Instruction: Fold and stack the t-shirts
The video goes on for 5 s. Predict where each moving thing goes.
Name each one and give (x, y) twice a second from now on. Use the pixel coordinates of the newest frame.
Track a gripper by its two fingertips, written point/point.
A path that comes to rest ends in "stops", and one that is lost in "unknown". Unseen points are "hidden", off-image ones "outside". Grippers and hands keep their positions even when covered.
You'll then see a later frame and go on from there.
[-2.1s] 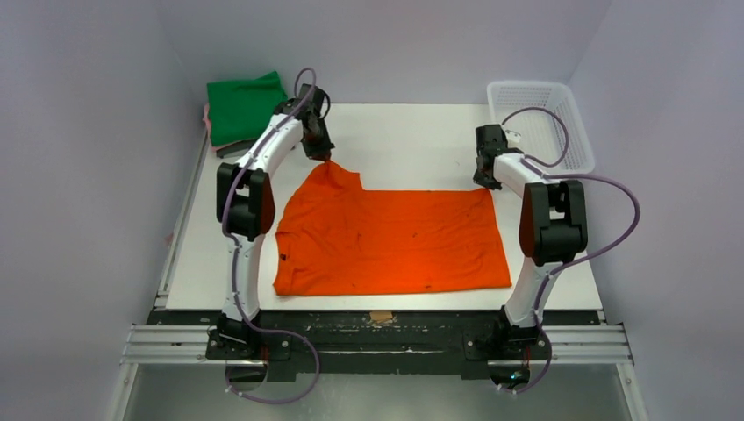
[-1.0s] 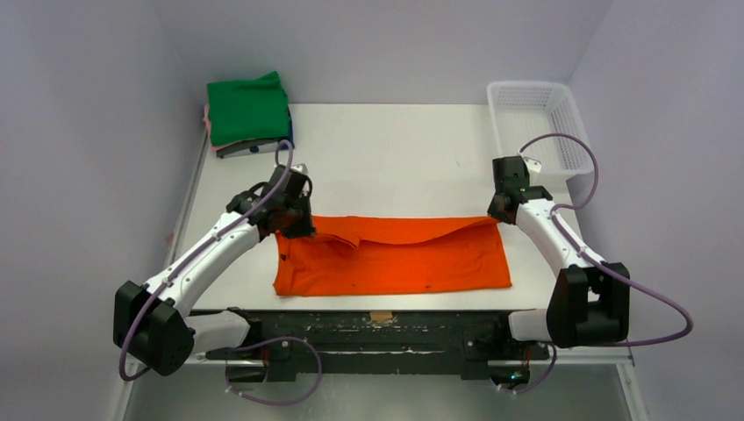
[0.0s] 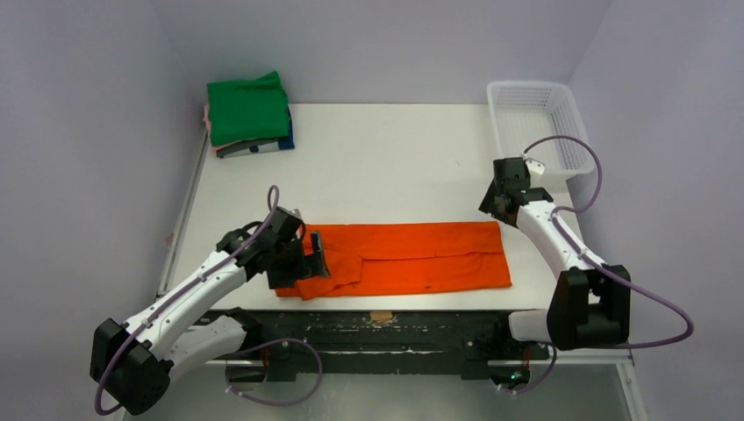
orange t-shirt: (395, 258) (403, 249) (412, 228) (401, 220) (389, 219) (388, 216) (388, 216) (388, 216) (388, 214) (386, 200) (386, 183)
robot's left gripper: (296, 285)/(327, 275) (315, 260)/(342, 243) (366, 174)/(387, 155) (391, 143)/(403, 120) (378, 135)/(391, 112) (338, 117)/(365, 99) (328, 303)/(352, 298) (355, 313)/(363, 312) (363, 311)/(363, 311) (364, 268)/(364, 268) (364, 208)/(364, 208)
robot's right gripper: (491, 209)/(512, 219) (436, 229)/(459, 233) (431, 235)/(456, 240) (380, 269)/(404, 269) (387, 263)/(413, 260) (407, 268)/(436, 269) (421, 293)/(443, 296) (423, 297)/(433, 299) (426, 302)/(426, 302) (415, 266)/(415, 266) (413, 200)/(413, 200)

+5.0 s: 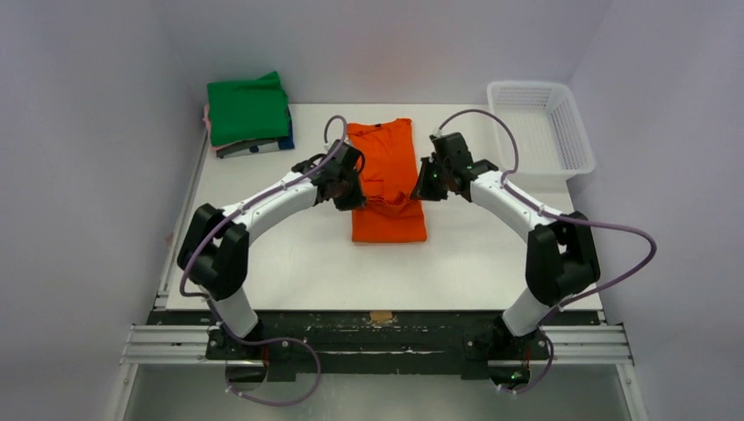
orange t-shirt: (386, 181) (385, 179) (385, 178) (385, 178) (385, 183) (384, 205) (381, 206) (381, 198) (379, 188) stops
robot's left gripper: (363, 205)/(363, 205) (355, 195)/(368, 191) (333, 229)/(360, 218) (348, 239)/(365, 232) (362, 234)/(362, 234) (349, 258)/(349, 258) (343, 209)/(343, 209) (349, 175)/(349, 175) (338, 169)/(359, 157) (320, 169)/(348, 153) (351, 186)/(372, 169)
robot's right gripper: (412, 195)/(412, 195) (406, 179)/(416, 182) (419, 206)/(433, 210) (418, 228)/(425, 231) (417, 230)/(417, 230) (426, 262)/(426, 262) (422, 207)/(422, 207) (418, 172)/(418, 172) (407, 160)/(421, 165) (397, 165)/(413, 170) (376, 198)/(388, 203)

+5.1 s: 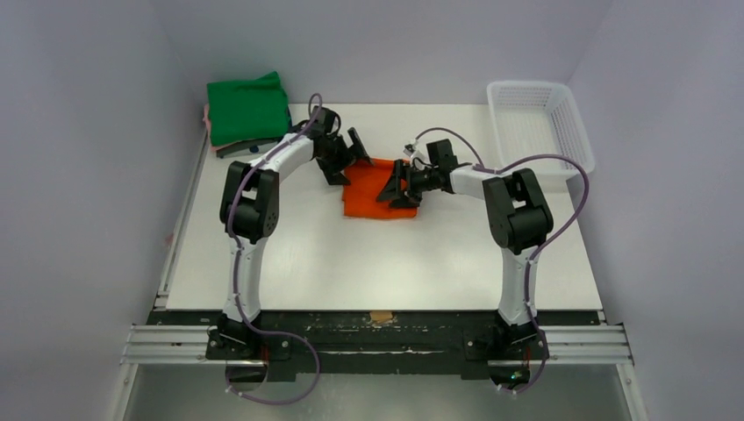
orange t-shirt: (380, 188) (382, 188) (383, 188) (386, 187) (376, 175) (334, 141) (285, 108) (262, 98) (246, 97) (241, 98) (241, 100)
robot's left gripper: (351, 182)/(373, 164) (338, 175)/(362, 158) (329, 187)/(355, 173) (340, 189)/(358, 178) (362, 172)/(362, 172) (316, 121)/(316, 121) (263, 88)/(263, 88) (236, 82)/(237, 82) (214, 91)/(215, 91) (201, 95)/(209, 91) (194, 91)/(218, 72)
robot's right gripper: (378, 201)/(389, 207) (383, 189)/(397, 193) (417, 162)/(435, 169) (427, 169)/(445, 177) (435, 166)/(454, 174) (442, 164)/(461, 172) (442, 168)/(462, 176) (444, 175)/(464, 182) (446, 180)/(467, 187) (446, 182)/(468, 189) (450, 176)/(472, 184)

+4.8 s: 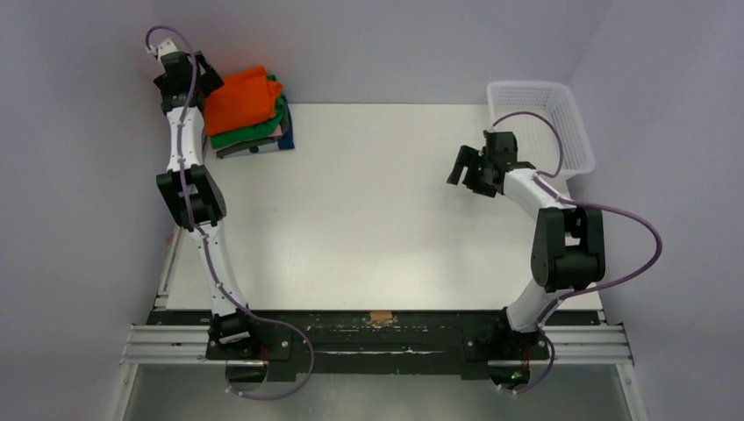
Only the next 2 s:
robot's left gripper: (189, 95)/(213, 78) (254, 91)/(277, 75) (285, 123)/(301, 104) (282, 132)/(307, 116) (246, 221)/(276, 208)
robot's right gripper: (449, 180)/(471, 188) (450, 176)/(473, 184) (461, 175)/(485, 184) (480, 168)/(508, 180) (483, 191)/(513, 200)

